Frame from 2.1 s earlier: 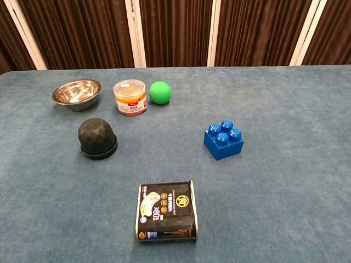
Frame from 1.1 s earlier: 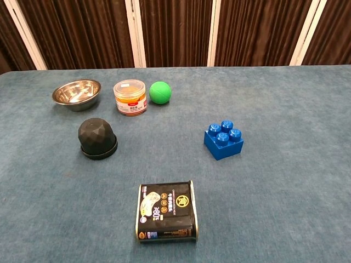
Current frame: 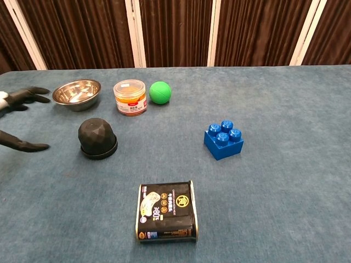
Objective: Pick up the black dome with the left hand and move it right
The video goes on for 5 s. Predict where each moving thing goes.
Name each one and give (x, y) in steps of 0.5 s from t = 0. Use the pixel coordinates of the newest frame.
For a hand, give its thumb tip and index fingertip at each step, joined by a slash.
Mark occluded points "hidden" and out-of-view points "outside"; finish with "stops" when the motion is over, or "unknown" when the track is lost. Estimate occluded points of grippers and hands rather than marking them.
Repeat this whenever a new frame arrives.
black faceted dome: (97, 136) (97, 136) (97, 136) (98, 136) (97, 136) (93, 125) (92, 98) (90, 81) (116, 77) (115, 72) (90, 89)
black round tray: (99, 146) (99, 146) (99, 146) (100, 146) (100, 146) (97, 135) (94, 106) (87, 84) (123, 91) (126, 89) (92, 101)
left robot hand: (48, 146)/(49, 91) (83, 162)/(84, 111) (93, 164)/(93, 114) (100, 161)/(100, 115) (101, 158)/(103, 120) (95, 147)/(97, 108) (91, 123)/(102, 79) (83, 105)/(105, 62) (114, 100)/(125, 65) (111, 91)/(122, 66) (88, 117)/(104, 69)

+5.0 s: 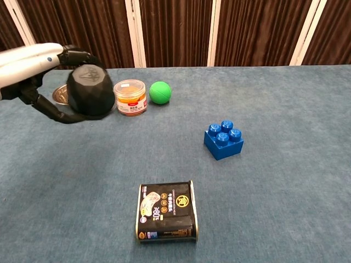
black faceted dome: (90, 89) (87, 104) (100, 113) (89, 116) (95, 126) (99, 131) (102, 137) (101, 139) (101, 140) (103, 139) (110, 117)
black round tray: (92, 101) (88, 116) (105, 128) (92, 131) (97, 138) (100, 142) (103, 148) (103, 150) stops
left robot hand: (88, 117)/(104, 69) (81, 131)/(102, 88) (97, 133)/(105, 98) (87, 140)/(96, 99) (94, 149)/(101, 110) (98, 153)/(105, 115) (101, 159)/(108, 121) (99, 160)/(111, 121) (97, 152)/(108, 114) (97, 148)/(108, 121) (103, 128)/(114, 97)

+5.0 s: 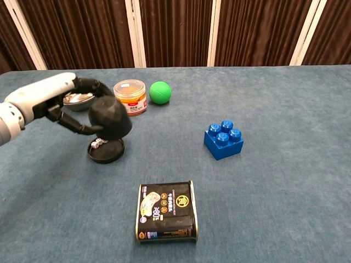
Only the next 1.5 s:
black faceted dome: (110, 117) (144, 128) (160, 142) (161, 147)
left robot hand: (103, 128)/(114, 97) (139, 138)/(146, 108) (156, 151)/(164, 123) (150, 133)/(161, 76)

